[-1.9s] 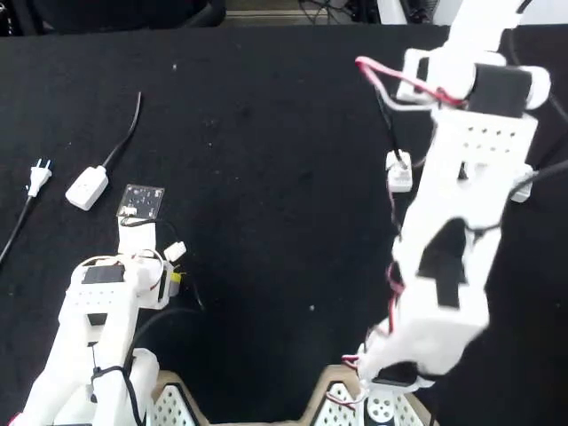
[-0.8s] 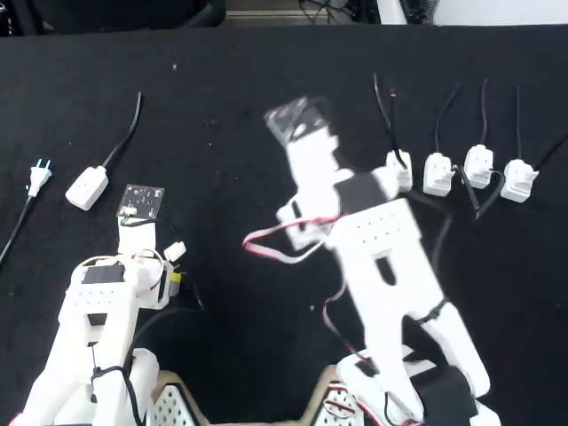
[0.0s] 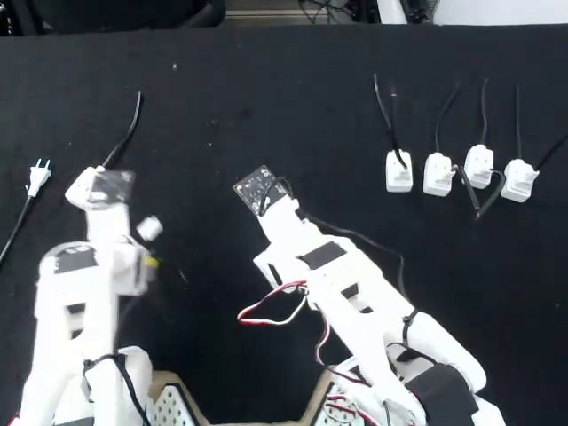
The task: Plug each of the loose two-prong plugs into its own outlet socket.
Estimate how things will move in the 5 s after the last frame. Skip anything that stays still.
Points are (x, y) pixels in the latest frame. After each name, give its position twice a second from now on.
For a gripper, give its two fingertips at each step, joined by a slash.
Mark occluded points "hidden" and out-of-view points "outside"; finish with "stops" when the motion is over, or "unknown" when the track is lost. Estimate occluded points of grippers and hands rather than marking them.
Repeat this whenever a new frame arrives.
white two-prong plug with black cord: (31, 195) (31, 195) (31, 195) (31, 195) (31, 195) (29, 194) (28, 196) (45, 203) (87, 210) (172, 220) (178, 216)
left gripper: (124, 264)/(136, 264) (36, 246)/(55, 239) outside (0, 241)/(20, 237) (0, 233)/(21, 236) (3, 233)/(16, 236) (4, 232)/(12, 235) (18, 225)/(25, 230) (56, 211)/(62, 219) (138, 217)/(143, 225) (150, 223)/(160, 229)
right gripper: (283, 259)/(299, 248) (283, 260)/(299, 248) (283, 260)/(299, 248) (283, 260)/(299, 248) (283, 260)/(299, 248) (284, 261)/(300, 250) (284, 262)/(300, 250) (284, 262)/(300, 250) (284, 262)/(300, 250) (300, 251)/(318, 243) (302, 250)/(319, 242)

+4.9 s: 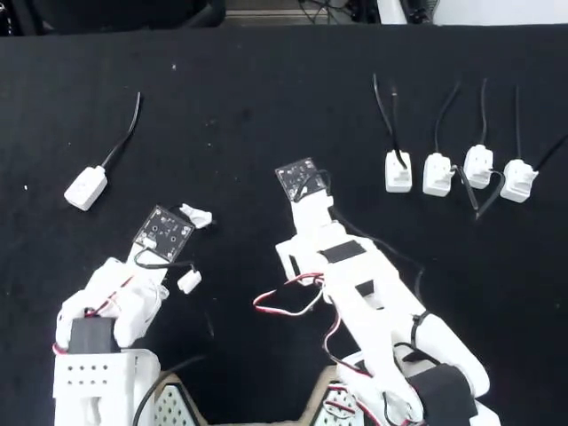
white two-prong plug with black cord: (180, 210) (167, 239) (165, 242) (164, 242) (196, 268) (205, 274) stops
left gripper: (151, 217)/(159, 222) (145, 250)/(163, 259) (135, 238)/(159, 248) (135, 237)/(157, 244) (175, 261)/(193, 270) (179, 273)/(196, 281) (178, 281)/(195, 286) (183, 273)/(202, 282) (115, 220)/(140, 228) (76, 181)/(103, 194) (77, 176)/(101, 189)

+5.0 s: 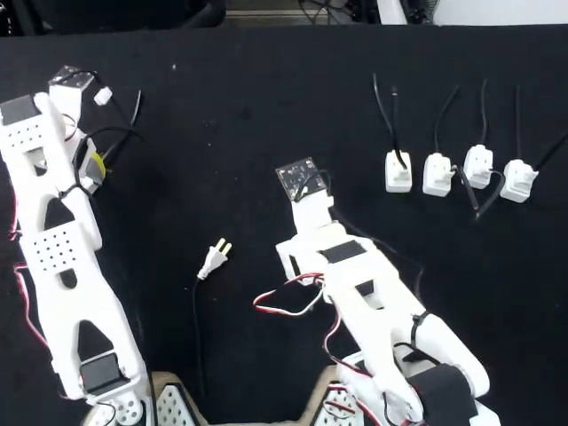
white outlet socket with black cord: (92, 175) (91, 174) (69, 176) (85, 167) (127, 222) (154, 244) (149, 249) (122, 242) (96, 236) (94, 234) (120, 237)
left gripper: (77, 176)/(101, 189) (78, 176)/(103, 187) (56, 178)/(82, 188) (72, 171)/(99, 180) (113, 222)/(139, 230) (139, 245)/(164, 254) (134, 251)/(158, 260) (102, 248)/(124, 255) (71, 245)/(92, 250) (64, 252)/(82, 254) (88, 260)/(106, 260)

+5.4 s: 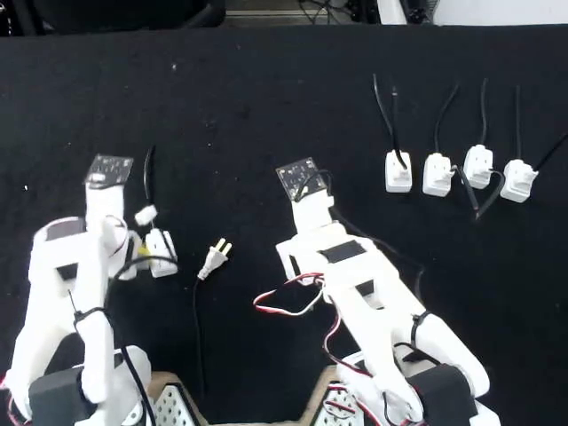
white two-prong plug with black cord: (205, 273) (205, 273) (205, 273) (205, 273) (205, 273) (205, 273) (204, 273) (203, 272) (202, 271) (197, 268) (195, 264)
white outlet socket with black cord: (158, 242) (157, 242) (157, 242) (143, 248) (134, 258) (130, 263) stops
left gripper: (125, 266)/(146, 264) (120, 217)/(141, 217) (120, 216)/(157, 204) (78, 233)/(108, 225) (48, 260)/(77, 250) (57, 263)/(85, 253) (77, 259)/(101, 252) (86, 259)/(105, 252) (95, 258)/(108, 253) stops
right gripper: (302, 250)/(319, 242) (302, 250)/(319, 242) (302, 250)/(319, 242) (302, 250)/(319, 242) (302, 250)/(319, 242) (294, 253)/(312, 244) (271, 258)/(291, 249) (241, 263)/(264, 254) (212, 268)/(238, 260) (200, 263)/(223, 255) (209, 256)/(229, 250)

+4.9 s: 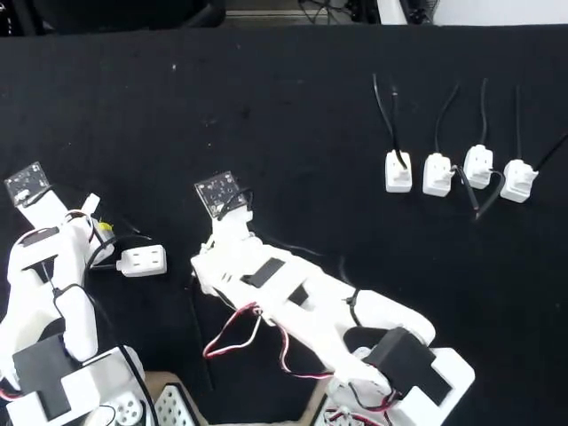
white two-prong plug with black cord: (199, 265) (186, 261) (184, 261) (184, 261) (207, 256) (230, 251) (230, 251) (228, 251) (243, 256) (243, 255) (245, 249)
right gripper: (203, 258)/(222, 253) (224, 249)/(247, 242) (209, 253)/(233, 244) (189, 255)/(212, 245) (213, 250)/(233, 241) (236, 245)/(255, 236) (218, 256)/(243, 243) (222, 249)/(244, 241) (231, 256)/(246, 243) (230, 254)/(248, 241) (232, 246)/(247, 236)

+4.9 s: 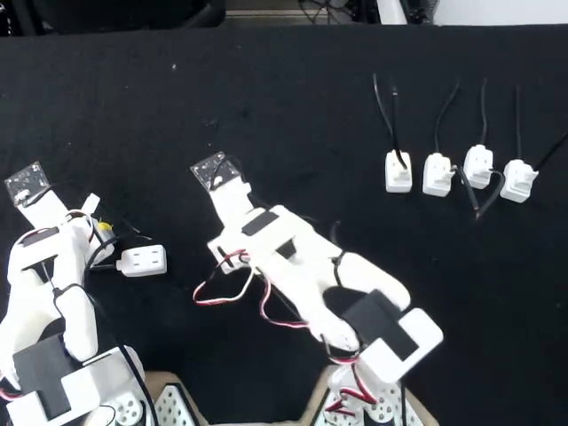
white two-prong plug with black cord: (243, 253) (251, 231) (257, 243) (263, 255) (268, 265) (266, 264) (265, 262) (246, 258) (243, 261) (244, 265) (246, 270)
right gripper: (231, 250)/(245, 241) (239, 228)/(253, 218) (245, 243)/(255, 231) (251, 259)/(258, 244) (256, 271)/(260, 255) (253, 269)/(259, 253) (252, 267)/(259, 252) (232, 261)/(241, 247) (228, 263)/(238, 249) (230, 267)/(240, 254) (231, 272)/(241, 258)

